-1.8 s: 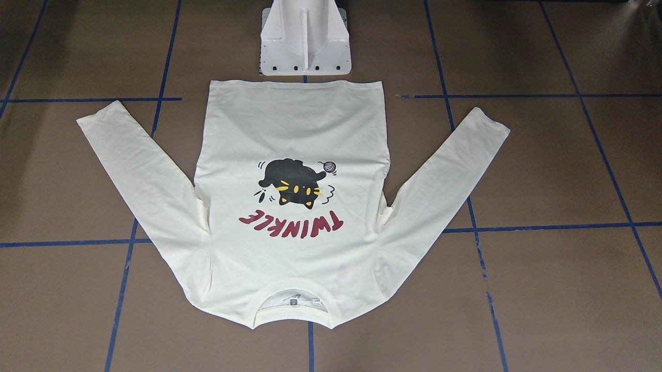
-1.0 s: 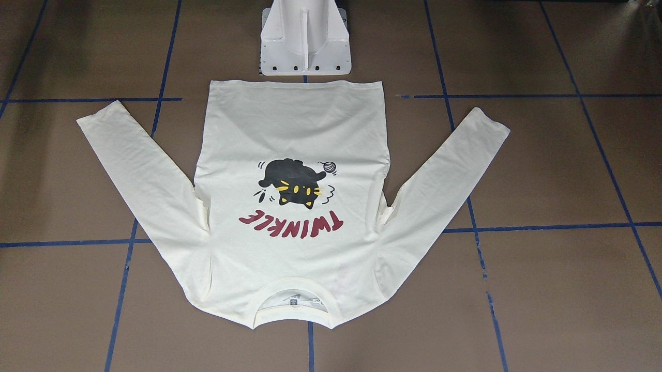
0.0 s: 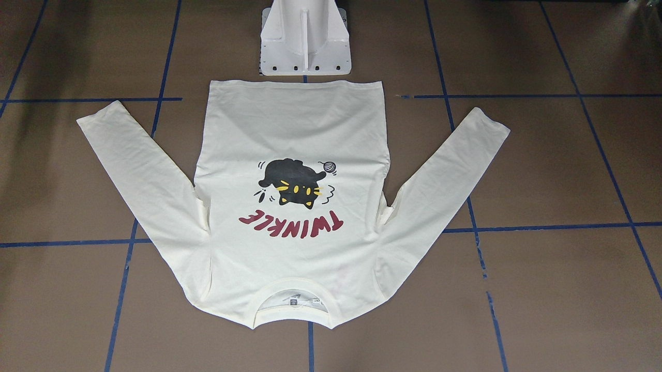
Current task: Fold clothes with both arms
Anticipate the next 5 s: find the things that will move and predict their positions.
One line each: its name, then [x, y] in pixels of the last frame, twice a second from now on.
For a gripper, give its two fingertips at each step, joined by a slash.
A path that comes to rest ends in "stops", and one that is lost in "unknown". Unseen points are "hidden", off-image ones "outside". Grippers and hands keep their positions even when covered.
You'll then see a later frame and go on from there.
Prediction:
white long-sleeve cat shirt: [294, 205] [294, 205] [294, 205] [294, 205] [294, 205] [294, 205] [294, 205] [295, 205] [297, 206] [304, 208] [309, 207]
robot's right gripper: outside [29, 130]/outside [72, 121]/[47, 124] [97, 123]/[73, 125] [92, 125]/[70, 126] [89, 126]/[79, 127] [91, 125]/[90, 125] [89, 133]/[88, 133] [101, 163]/[101, 163] [165, 182]/[165, 182] [275, 192]/[274, 192]

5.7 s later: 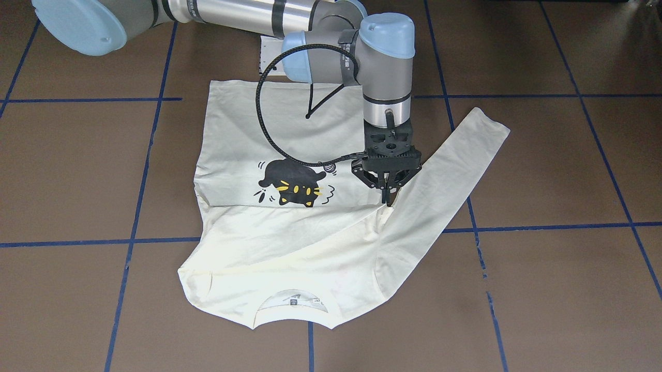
robot's left gripper: outside outside outside outside [628, 136]/[588, 115] [553, 127]/[518, 111] [506, 117]/[476, 104] [491, 113]/[464, 102] [489, 116]/[470, 109] [481, 115]/[478, 114] [483, 120]/[483, 120]
robot's right gripper: [386, 201]/[385, 201] [392, 214]/[388, 214] [409, 231]/[372, 228] [349, 237]/[300, 235] [193, 229]/[141, 236] [57, 179]/[6, 193] [11, 140]/outside [6, 137]/outside stops

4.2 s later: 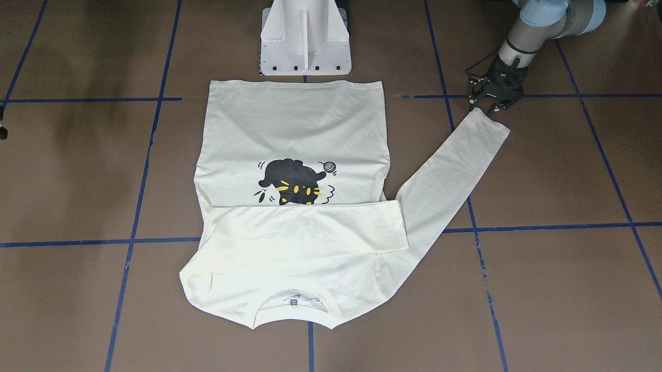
white long-sleeve cat shirt: [316, 207] [316, 207] [315, 207] [314, 207] [310, 207] [304, 207] [299, 207] stops
robot's left gripper: [488, 116]/[470, 110] [480, 116]/[480, 116] [487, 125]/[487, 125] [481, 155]/[481, 155] [434, 168]/[434, 168] [349, 193]/[349, 193] [273, 200]/[273, 200] [235, 198]/[235, 198] [214, 196]/[214, 196] [200, 193]/[179, 187] [248, 213]/[204, 199]
robot's right gripper: [5, 137]/outside [5, 137]/outside [5, 137]/outside [5, 137]/outside [4, 138]/outside [2, 138]/outside outside outside outside outside [15, 156]/outside

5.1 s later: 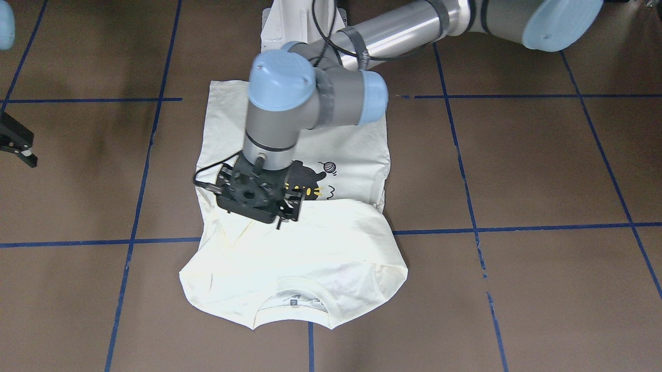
robot's left gripper: [278, 226]/[235, 210] [407, 248]/[364, 228] [502, 255]/[457, 230] [521, 255]/[476, 230] [522, 254]/[477, 229] [520, 253]/[475, 229] [517, 251]/[471, 228] [511, 246]/[466, 224] [511, 244]/[465, 222] [486, 211]/[442, 194] [443, 153]/[404, 142]
robot's right gripper: [36, 164]/outside [141, 183]/[91, 196] [242, 213]/[199, 215] [274, 220]/[242, 217] [266, 227]/[241, 224] [253, 228]/[241, 227] [230, 234]/[230, 234] [198, 243]/[198, 243] [195, 249]/[193, 250] [226, 224]/[193, 231] [226, 160]/[188, 161]

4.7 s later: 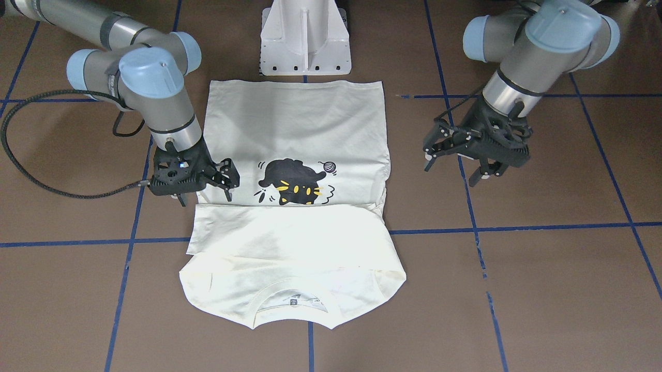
robot's left gripper: [468, 184]/[426, 169] [423, 137]/[388, 128] [399, 114]/[372, 110] [386, 95]/[369, 94] [382, 86]/[368, 86] [375, 86]/[373, 86] [377, 86]/[377, 86] [378, 79]/[378, 79] stops
robot's right gripper: [229, 200]/[188, 205] [226, 129]/[191, 128] [230, 82]/[202, 80] [232, 69]/[206, 69] [230, 69]/[205, 69] [230, 70]/[204, 70] [227, 76]/[203, 75] [223, 85]/[205, 83] stops

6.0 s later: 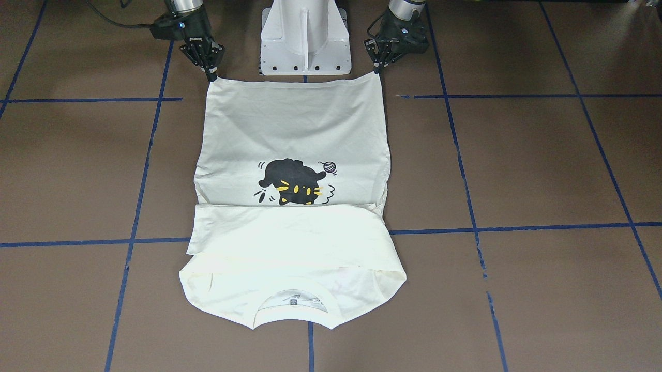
white long-sleeve cat shirt: [294, 205] [296, 182] [298, 159] [300, 160] [302, 188] [304, 210] stops
robot's left gripper: [376, 73]/[376, 73] [376, 32]/[376, 32] [384, 5]/[383, 5] [394, 41]/[394, 41] [414, 110]/[413, 110] [420, 179]/[419, 178] [420, 222]/[419, 222] [415, 227]/[414, 227] [427, 209]/[399, 204] [426, 170]/[393, 161] [404, 153]/[380, 147]
robot's right gripper: [214, 82]/[213, 81] [202, 50]/[202, 50] [192, 27]/[191, 27] [186, 73]/[185, 73] [172, 139]/[171, 138] [185, 185]/[185, 185] [197, 226]/[196, 225] [203, 227]/[202, 226] [204, 232]/[177, 227] [202, 230]/[159, 226] [200, 230]/[158, 227]

